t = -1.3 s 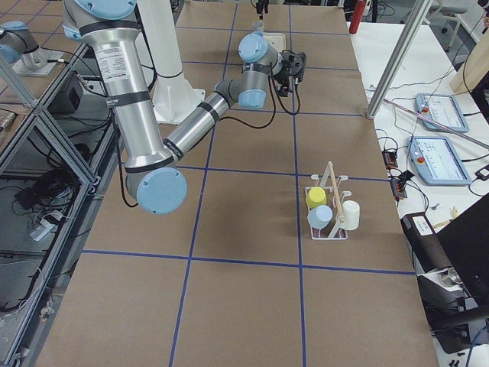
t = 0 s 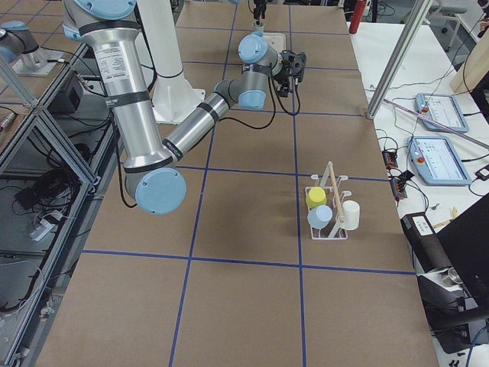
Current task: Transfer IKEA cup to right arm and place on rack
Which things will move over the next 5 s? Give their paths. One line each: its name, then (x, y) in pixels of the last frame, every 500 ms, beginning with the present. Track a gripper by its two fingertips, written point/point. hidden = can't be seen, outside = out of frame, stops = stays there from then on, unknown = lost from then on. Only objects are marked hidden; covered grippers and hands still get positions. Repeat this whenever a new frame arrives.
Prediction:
grey cup: (258, 28) (258, 28) (258, 28) (258, 28) (271, 21) (286, 14) (302, 16) (313, 24) (311, 32) (308, 41) (309, 38)
robot's left gripper: (264, 18)/(259, 24) (263, 21)/(259, 25) (262, 23)/(261, 24) (261, 23)/(261, 23) (265, 18)/(265, 18) (285, 6)/(285, 6) (309, 8)/(309, 8) (310, 22)/(310, 22) (304, 38)/(304, 37) (299, 43)/(299, 42) (301, 42)/(302, 41)
robot's right gripper: (296, 68)/(292, 91) (296, 69)/(292, 92) (296, 68)/(292, 92) (296, 67)/(292, 90) (296, 67)/(292, 90) (296, 66)/(292, 89) (296, 65)/(292, 88) (296, 60)/(291, 84) (298, 56)/(292, 79) (306, 37)/(298, 61) (299, 33)/(291, 56)

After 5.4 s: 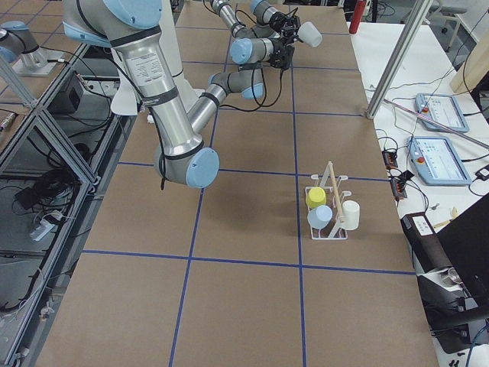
grey cup: (310, 34) (308, 38) (305, 42) (303, 44) (301, 45) (298, 46) (296, 47) (294, 48) (295, 48) stops
robot's left gripper: (303, 39)/(304, 39) (300, 45)/(301, 44) (298, 45)/(299, 45) (295, 48)/(295, 48) (292, 48)/(292, 47) (290, 47)/(290, 47) (286, 48)/(287, 48) (284, 49)/(285, 49) (284, 49)/(284, 49) (282, 50)/(285, 45) (276, 54)/(288, 35)
robot's right gripper: (297, 37)/(290, 59) (298, 37)/(291, 58) (299, 36)/(292, 58) (299, 36)/(293, 57) (300, 36)/(293, 57) (300, 36)/(293, 57) (300, 36)/(294, 57) (301, 37)/(294, 58) (301, 38)/(294, 58) (302, 41)/(297, 57) (307, 41)/(302, 57)

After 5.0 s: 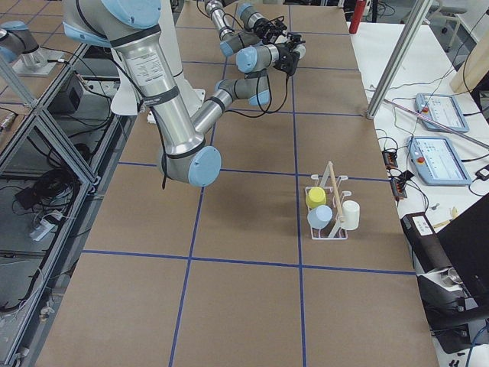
grey cup: (296, 50) (311, 66) (326, 83) (341, 101) (348, 131) (356, 161) (358, 176) (357, 182) (356, 186) (354, 187) (352, 188)
robot's left gripper: (276, 54)/(288, 35) (277, 51)/(289, 32) (281, 52)/(291, 32) (283, 55)/(291, 37) (285, 57)/(291, 40) (283, 54)/(288, 39) stops
robot's right gripper: (306, 42)/(301, 57) (317, 41)/(312, 58) (333, 60)/(329, 77) (349, 96)/(347, 113) (363, 138)/(361, 152) (368, 162)/(368, 176) (368, 173)/(369, 187) (368, 179)/(369, 193) (365, 179)/(367, 192) (362, 180)/(364, 193) (361, 183)/(362, 196)

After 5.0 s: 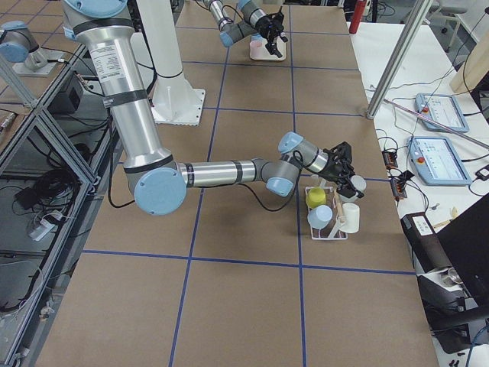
grey cup: (352, 188) (352, 188) (352, 187) (351, 188) (350, 189) (351, 192) (349, 197) stops
robot's left gripper: (282, 55)/(287, 40) (281, 55)/(286, 40) (281, 55)/(286, 40) (281, 55)/(286, 40) (281, 55)/(286, 40) (281, 55)/(286, 41) (281, 56)/(285, 41) (280, 53)/(285, 37) (284, 41)/(289, 27) (288, 24)/(290, 13) (287, 8)/(287, 3)
robot's right gripper: (361, 183)/(362, 196) (361, 182)/(363, 196) (360, 182)/(361, 195) (358, 182)/(359, 195) (357, 186)/(358, 200) (360, 188)/(361, 202) (360, 185)/(361, 203) (365, 178)/(367, 197) (365, 162)/(368, 183) (342, 128)/(346, 149) (326, 104)/(328, 127)

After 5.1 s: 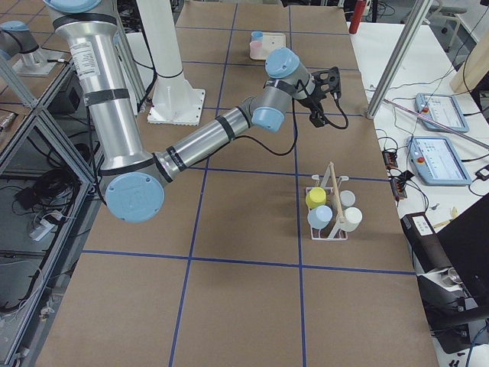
robot's left gripper: (287, 6)/(286, 1) (278, 4)/(276, 4) (264, 15)/(261, 17) (256, 20)/(253, 24) (256, 22)/(254, 27) (259, 24)/(257, 29) (262, 25)/(260, 30) (263, 26)/(261, 31) (261, 28)/(259, 33) (260, 30)/(258, 34) (259, 32)/(258, 34)
robot's right gripper: (324, 99)/(326, 123) (318, 90)/(317, 114) (317, 87)/(314, 112) (316, 85)/(312, 109) stops

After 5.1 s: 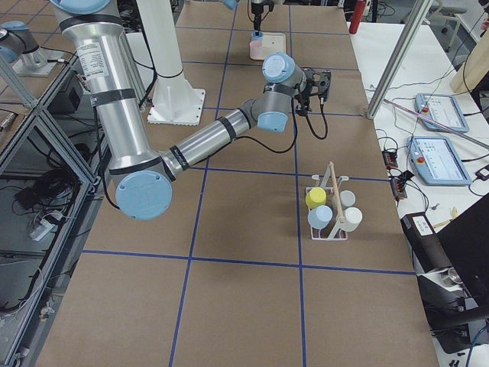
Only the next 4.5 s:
light blue cup: (257, 38) (266, 29) (276, 21) (294, 18) (309, 18) (309, 22) (307, 24) (304, 25) (300, 27) (297, 30)
robot's left gripper: (259, 33)/(258, 34) (259, 30)/(259, 30) (272, 15)/(272, 15) (294, 8)/(294, 8) (306, 16)/(306, 16) (304, 24)/(304, 24) (304, 21)/(304, 21) (300, 26)/(300, 25) (295, 28)/(296, 28) (291, 33)/(291, 33)
robot's right gripper: (314, 85)/(310, 109) (313, 84)/(310, 108) (313, 82)/(309, 107) (313, 82)/(309, 107) (314, 79)/(309, 104) (310, 59)/(303, 83) (297, 37)/(290, 60) (285, 33)/(280, 54) (287, 33)/(282, 54) (288, 32)/(284, 53)

